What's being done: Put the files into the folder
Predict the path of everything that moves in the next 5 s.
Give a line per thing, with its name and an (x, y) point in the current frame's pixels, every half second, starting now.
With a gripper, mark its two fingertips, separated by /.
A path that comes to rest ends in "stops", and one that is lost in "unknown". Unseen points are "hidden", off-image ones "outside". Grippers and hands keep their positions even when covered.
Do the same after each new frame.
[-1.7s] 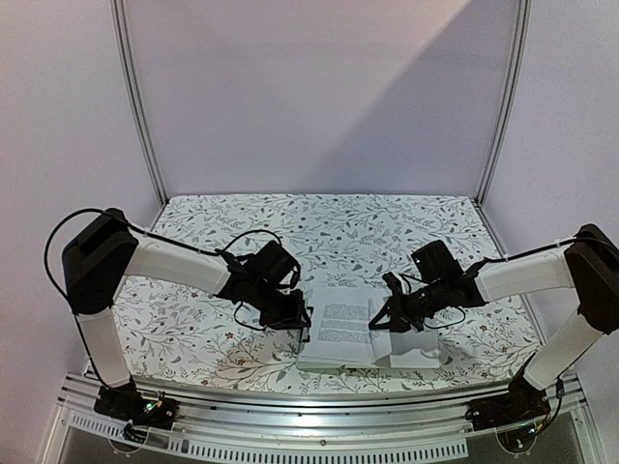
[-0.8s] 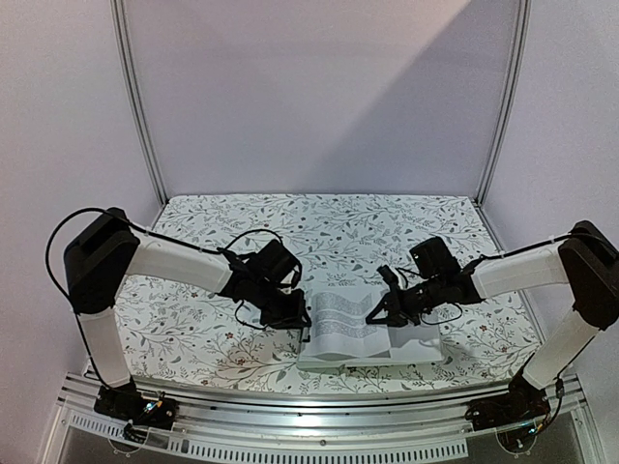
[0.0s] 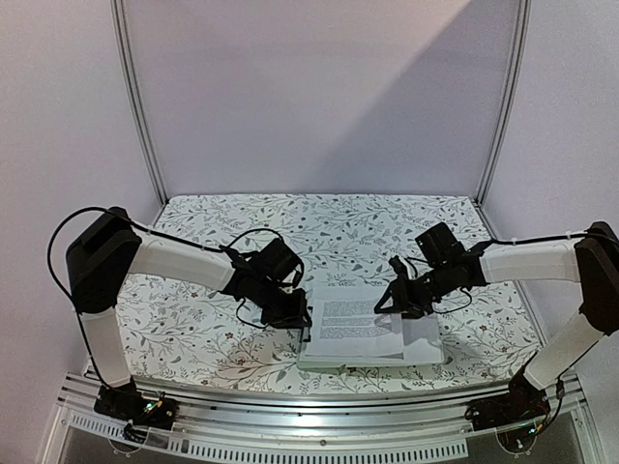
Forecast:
robot's right gripper: (376, 310)/(386, 315) (380, 277)/(397, 277) (346, 314)/(354, 312) (334, 319)/(339, 319) (330, 321)/(336, 321) (327, 320)/(333, 321) (331, 321)/(338, 322) (332, 321)/(339, 322) (328, 320)/(336, 321) stops

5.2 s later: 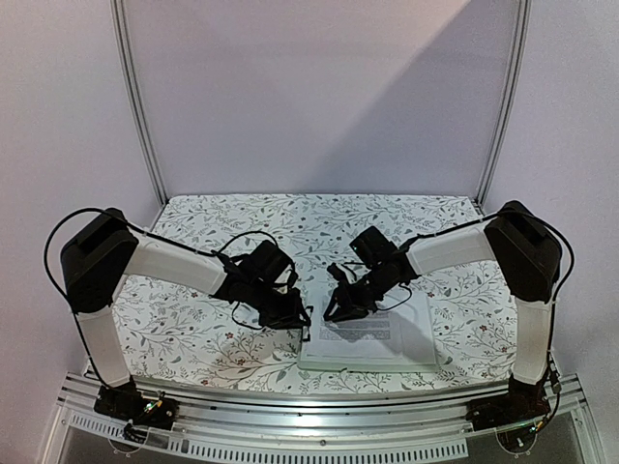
robot's left gripper: (303, 325)/(308, 323) (303, 324)/(309, 322) (303, 324)/(309, 322) (303, 324)/(309, 322) (303, 324)/(309, 322) (303, 324)/(309, 322) (291, 320)/(308, 315) (261, 243)/(289, 245) (234, 184)/(270, 186) (218, 205)/(254, 205) (220, 205)/(255, 204)
robot's right gripper: (325, 319)/(333, 320) (325, 312)/(334, 314) (375, 314)/(393, 314) (387, 325)/(407, 325) (381, 325)/(400, 326) (380, 324)/(398, 325) (390, 315)/(411, 315) (408, 270)/(428, 272) (421, 221)/(456, 223) (426, 230)/(462, 232) (430, 216)/(466, 220)

